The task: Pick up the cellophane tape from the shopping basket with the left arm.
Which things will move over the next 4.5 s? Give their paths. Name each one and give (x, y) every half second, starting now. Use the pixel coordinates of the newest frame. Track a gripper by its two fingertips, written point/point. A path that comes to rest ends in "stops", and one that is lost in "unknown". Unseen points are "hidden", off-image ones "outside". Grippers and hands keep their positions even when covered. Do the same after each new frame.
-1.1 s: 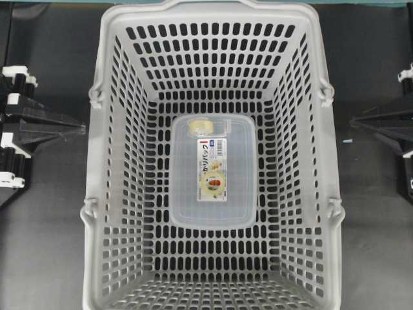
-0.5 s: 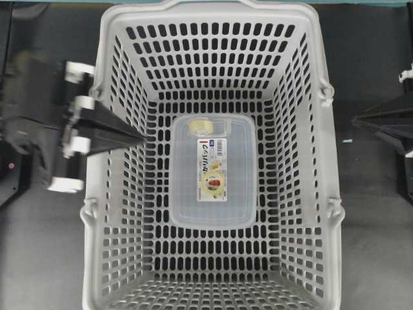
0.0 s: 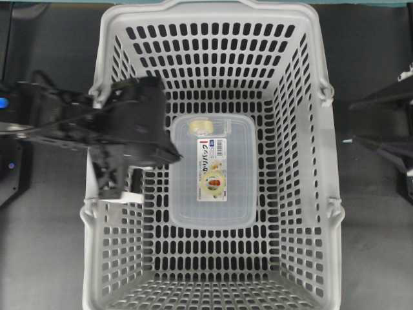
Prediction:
yellowish cellophane tape roll: (212, 182) (212, 182) (212, 182) (212, 182) (211, 175) (209, 163) stops
robot's left gripper: (179, 152)/(178, 161) (209, 143)/(206, 192) (218, 158)/(215, 204) (215, 163)/(211, 207) (213, 171)/(210, 197) (210, 145)/(207, 179) (210, 142)/(208, 176) stops
robot's right gripper: (371, 149)/(366, 103) (374, 154)/(368, 97) (379, 153)/(372, 95) (379, 153)/(372, 95) (382, 152)/(376, 94) (389, 151)/(382, 92) stops

